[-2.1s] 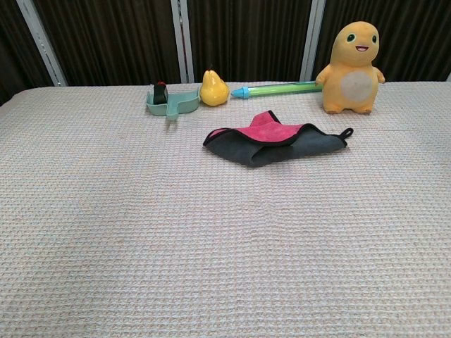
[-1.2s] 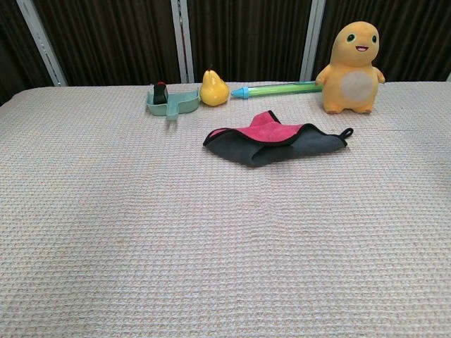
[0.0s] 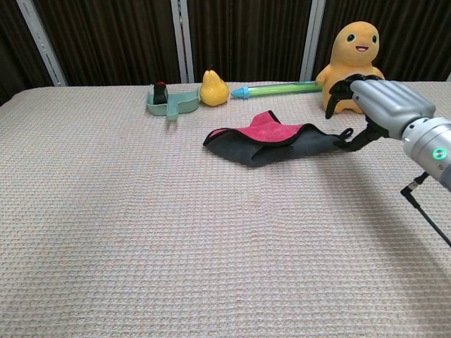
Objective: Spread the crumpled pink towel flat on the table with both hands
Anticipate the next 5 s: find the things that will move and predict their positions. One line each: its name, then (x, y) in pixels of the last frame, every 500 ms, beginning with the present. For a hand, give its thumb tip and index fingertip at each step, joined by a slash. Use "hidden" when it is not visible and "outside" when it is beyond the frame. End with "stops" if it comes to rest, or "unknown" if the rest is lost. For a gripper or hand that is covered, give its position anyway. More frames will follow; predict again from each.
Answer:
pink and grey towel: (271, 142) (271, 142) (271, 142) (271, 141) (271, 141) (271, 141) (273, 137) (287, 105) (302, 73) (307, 68) (310, 68)
right robot hand: (334, 143)/(328, 118) (304, 148)/(301, 127) (290, 145)/(290, 127) (285, 144)/(285, 129) (282, 139)/(284, 127) (283, 137)/(284, 131) (291, 121)/(291, 113) (309, 57)/(308, 50) (322, 3)/(321, 0) outside outside

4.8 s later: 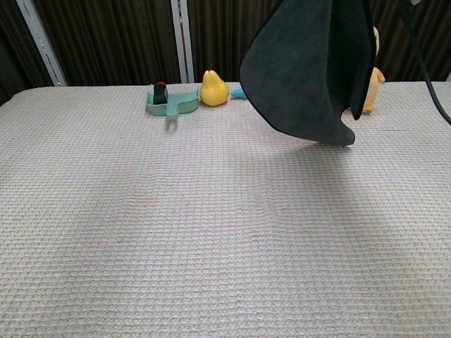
pink and grey towel: (311, 67) (310, 69) (315, 69) (317, 70) (305, 74) (302, 77) stops
left robot hand: outside (48, 130)/(60, 59) (122, 101)/(133, 52) (181, 82)/(190, 46) (204, 79)/(212, 43) (224, 85)/(231, 58) (233, 97)/(237, 81) (235, 87)/(240, 67) (250, 89)/(253, 66) (257, 105)/(256, 85) (251, 102)/(248, 89)

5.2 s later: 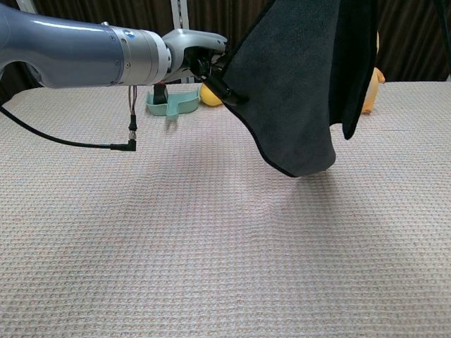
pink and grey towel: (302, 80) (302, 76) (300, 72) (290, 62) (284, 61) (291, 70) (287, 109) (293, 139) (296, 158) (293, 176) (264, 194)
left robot hand: (248, 99)/(243, 88) (233, 85)/(228, 75) (207, 37)/(207, 25) (212, 4)/(212, 0) (213, 11)/(212, 0) (225, 34)/(223, 22) (212, 102)/(215, 83) (199, 138)/(197, 122) (196, 164)/(193, 146) (195, 184)/(190, 167) (179, 223)/(185, 201)
right robot hand: outside outside outside outside outside outside (390, 68)/(391, 62) (400, 102)/(399, 96) (408, 126)/(407, 121) (407, 154)/(406, 149) (425, 185)/(411, 170)

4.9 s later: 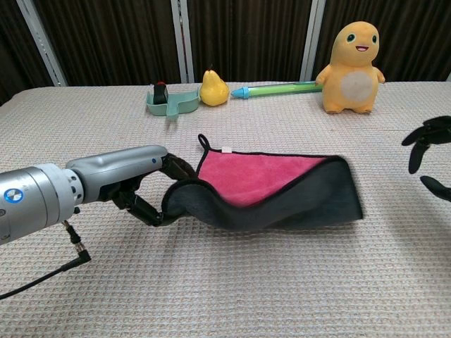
pink and grey towel: (267, 191) (250, 208) stops
left robot hand: (183, 213)/(186, 195) (161, 265)/(182, 225) (133, 251)/(168, 174) (63, 216)/(92, 131) (19, 192)/(45, 103) (9, 186)/(33, 98) (13, 188)/(38, 100) (14, 186)/(39, 99) (16, 187)/(40, 100) (17, 190)/(42, 103) (18, 192)/(44, 105)
right robot hand: (421, 178)/(412, 173) (442, 213)/(409, 159) (450, 204)/(426, 146) (411, 182)/(393, 155) (353, 182)/(340, 168) (313, 197)/(301, 184) (307, 209)/(291, 198) (305, 222)/(289, 208) (302, 228)/(288, 209) (299, 232)/(289, 207) (303, 232)/(297, 207)

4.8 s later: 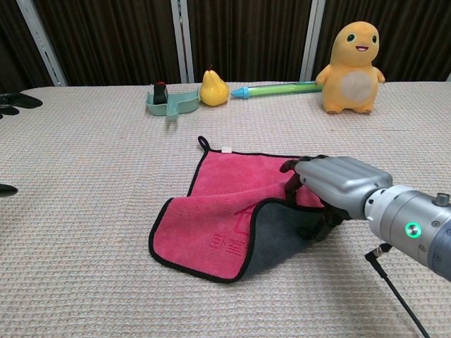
pink and grey towel: (251, 209) (252, 209) (256, 211) (268, 224) (274, 230) (274, 231) (274, 233) stops
left robot hand: (18, 191)/(43, 104) (19, 194)/(45, 107) (21, 198)/(47, 111) (23, 203)/(50, 115) (23, 204)/(50, 116) (23, 205)/(50, 117) (22, 204)/(50, 117) (24, 212)/(58, 125) (33, 239)/(78, 146) (100, 271)/(152, 213) (142, 303)/(196, 259)
right robot hand: (297, 231)/(292, 208) (312, 234)/(305, 205) (331, 245)/(322, 215) (361, 287)/(350, 268) (372, 300)/(358, 281) (373, 296)/(345, 252) (383, 261)/(337, 170) (421, 205)/(393, 116) outside outside outside

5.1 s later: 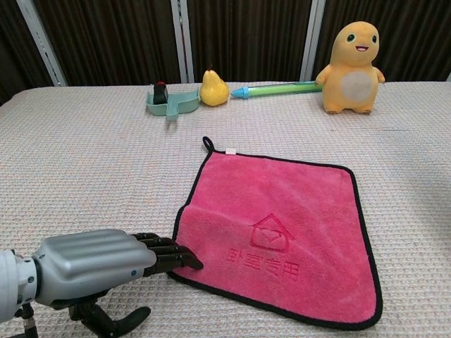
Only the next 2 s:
left robot hand: (149, 309)/(203, 267) (141, 332)/(199, 283) (113, 319)/(171, 242) (78, 247)/(118, 148) outside

